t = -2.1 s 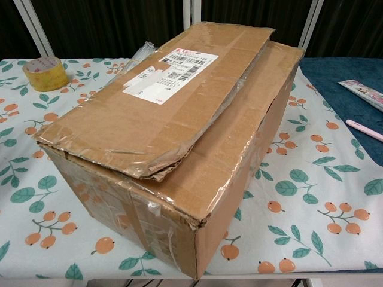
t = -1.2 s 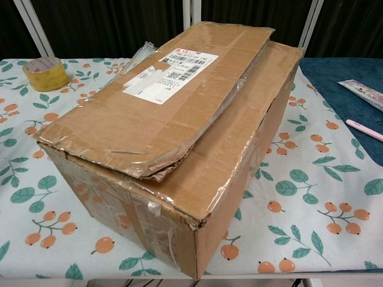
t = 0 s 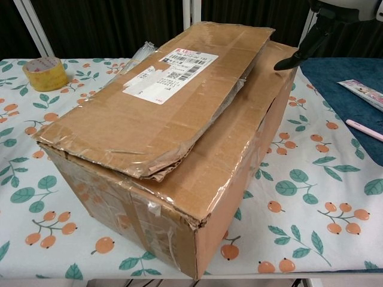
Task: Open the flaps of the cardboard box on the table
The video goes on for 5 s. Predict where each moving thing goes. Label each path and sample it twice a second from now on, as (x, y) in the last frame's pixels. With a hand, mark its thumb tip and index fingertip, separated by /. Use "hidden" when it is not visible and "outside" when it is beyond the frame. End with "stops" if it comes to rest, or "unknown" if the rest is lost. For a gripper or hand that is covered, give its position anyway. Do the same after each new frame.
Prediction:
brown cardboard box: (176, 135) (176, 135) (175, 133) (159, 120) (156, 120) (166, 129) (176, 136) (176, 136) (176, 136) (181, 137) (192, 137)
right robot hand: (275, 68)/(275, 0) (249, 66)/(239, 0) (223, 10)/(210, 0) outside outside outside outside (147, 16)/(128, 60) (142, 34)/(127, 81) (151, 31)/(143, 81) (167, 15)/(166, 61)

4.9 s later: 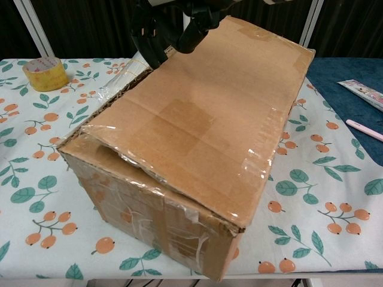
brown cardboard box: (189, 138) (202, 135) (201, 136) (204, 147) (218, 150) (209, 152) (209, 152) (209, 152) (209, 152) (214, 140) (214, 140)
right robot hand: (160, 19)/(159, 69) (194, 0)/(193, 30) outside outside outside outside outside outside outside outside outside
left robot hand: outside outside outside outside outside outside (167, 84)/(200, 0) (214, 96)/(263, 0) (233, 59)/(272, 0) outside outside

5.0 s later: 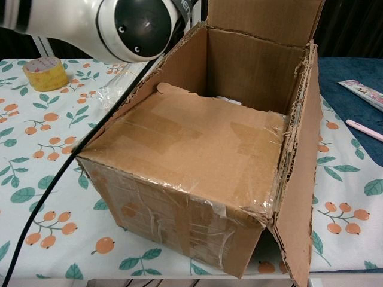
brown cardboard box: (214, 140) (212, 148) (212, 148) (212, 148) (212, 148) (209, 152) (203, 154) (198, 148) (194, 136) (189, 132) (181, 128)
left robot hand: outside outside outside outside (256, 40)/(235, 87) (253, 74)/(222, 113) (268, 35)/(224, 81) (257, 6)/(209, 47) outside outside outside

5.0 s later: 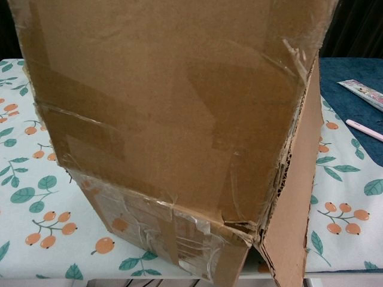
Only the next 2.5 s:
brown cardboard box: (181, 128) (176, 126) (179, 136) (189, 167) stops

